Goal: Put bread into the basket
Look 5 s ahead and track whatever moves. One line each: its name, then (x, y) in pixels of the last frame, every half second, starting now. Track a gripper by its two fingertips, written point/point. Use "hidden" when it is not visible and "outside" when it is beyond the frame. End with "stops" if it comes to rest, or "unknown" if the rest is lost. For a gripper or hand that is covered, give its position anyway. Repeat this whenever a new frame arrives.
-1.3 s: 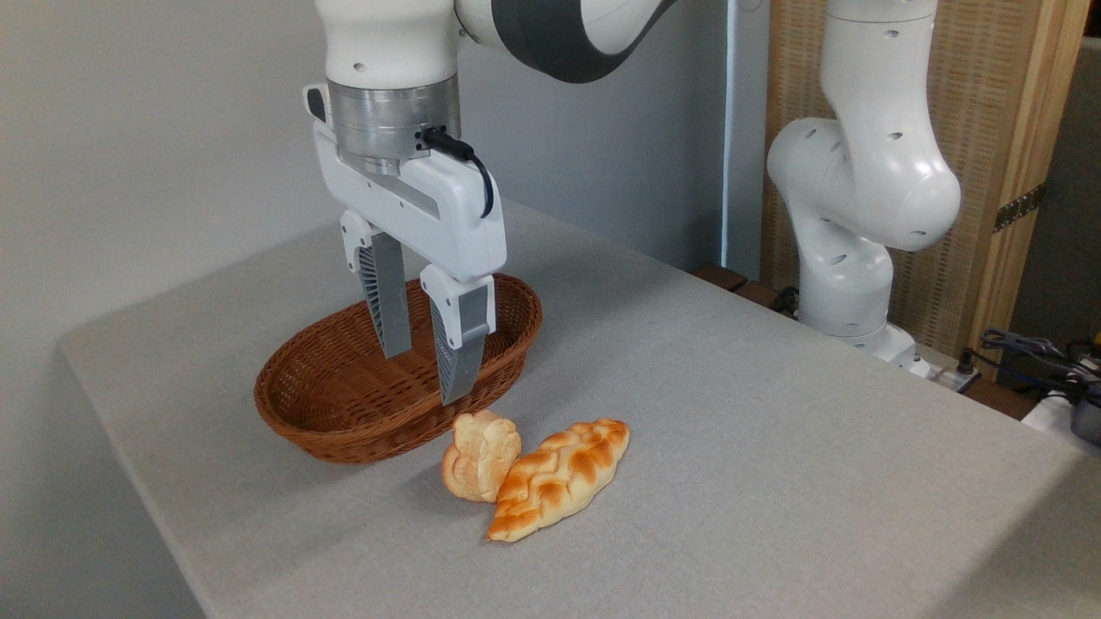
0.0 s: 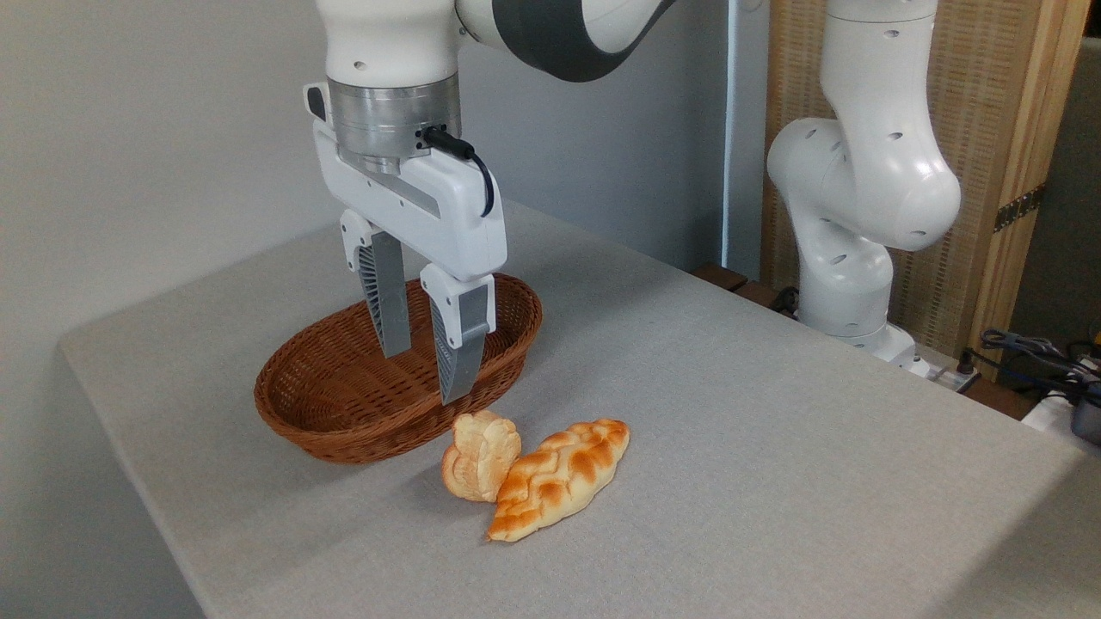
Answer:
round knotted bread roll: (482, 456) (482, 456) (482, 456) (482, 456) (482, 456) (482, 456) (482, 456) (480, 456) (454, 438) (394, 360) (389, 367)
white gripper with gray fingers: (397, 354)/(456, 401) (397, 354)/(456, 401) (416, 361)/(475, 407) (429, 389)/(489, 434) (442, 418)/(504, 461) (446, 425)/(507, 468) (452, 434)/(506, 473) (460, 443)/(488, 463) (433, 418)/(463, 442) (377, 337)/(401, 365) (365, 325)/(393, 357)

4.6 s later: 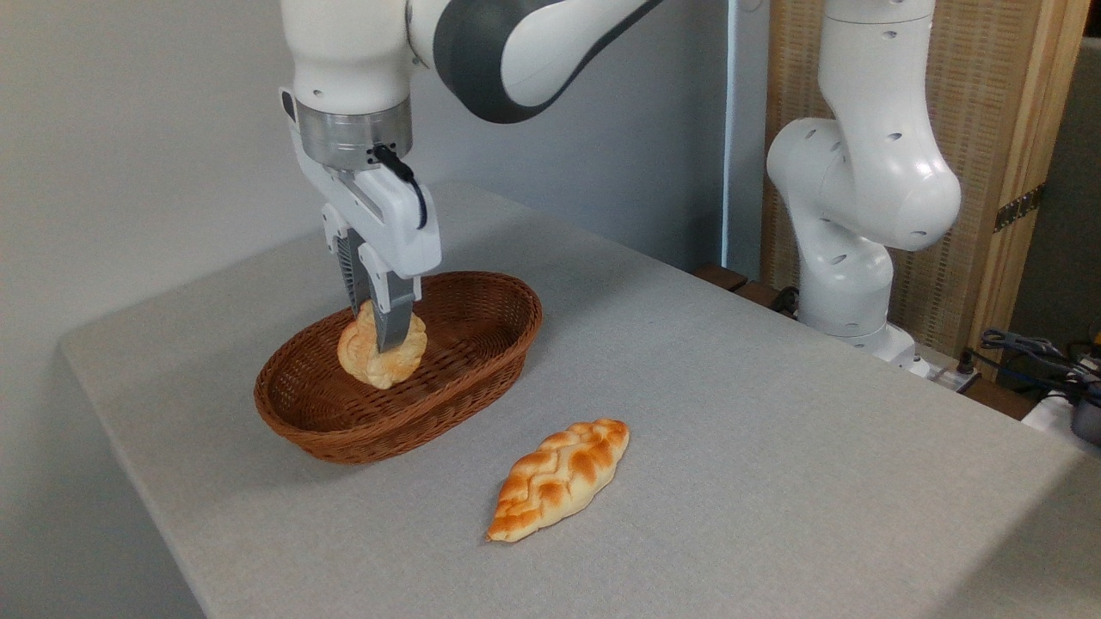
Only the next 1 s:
round knotted bread roll: (382, 344) (391, 373) (387, 388)
white gripper with gray fingers: (366, 320)/(389, 349) (365, 327)/(394, 359) (362, 334)/(406, 378)

